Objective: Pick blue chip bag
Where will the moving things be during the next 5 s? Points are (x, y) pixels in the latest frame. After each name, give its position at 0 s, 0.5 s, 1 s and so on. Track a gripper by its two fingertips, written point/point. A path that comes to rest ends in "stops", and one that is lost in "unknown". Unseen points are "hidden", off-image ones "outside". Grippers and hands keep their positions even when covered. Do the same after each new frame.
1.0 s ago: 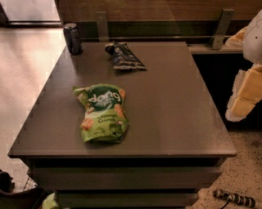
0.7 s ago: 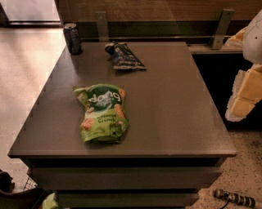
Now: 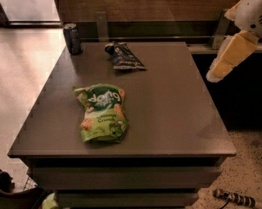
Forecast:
blue chip bag: (124, 57) (124, 57) (124, 57) (124, 57) (124, 57) (124, 57) (124, 57) (124, 57) (124, 57) (122, 56) (119, 57)
robot gripper with yellow fingers: (211, 78)/(226, 15) (178, 43)/(208, 1) (152, 23)/(187, 1) (147, 23)/(182, 2) (144, 23)/(177, 2) (133, 30)/(165, 11) (124, 40)/(155, 21) (117, 49)/(147, 29) (107, 58)/(135, 39) (109, 60)/(122, 46) (113, 60)/(117, 51)

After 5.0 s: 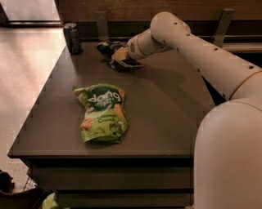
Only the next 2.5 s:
blue chip bag: (119, 57) (115, 57) (115, 57) (115, 57) (115, 57) (118, 38)
robot gripper with yellow fingers: (113, 60)/(117, 51) (111, 59)/(113, 54) (110, 59)/(113, 54) (110, 59)/(113, 54) (110, 59)/(113, 54) (117, 41)/(119, 36)

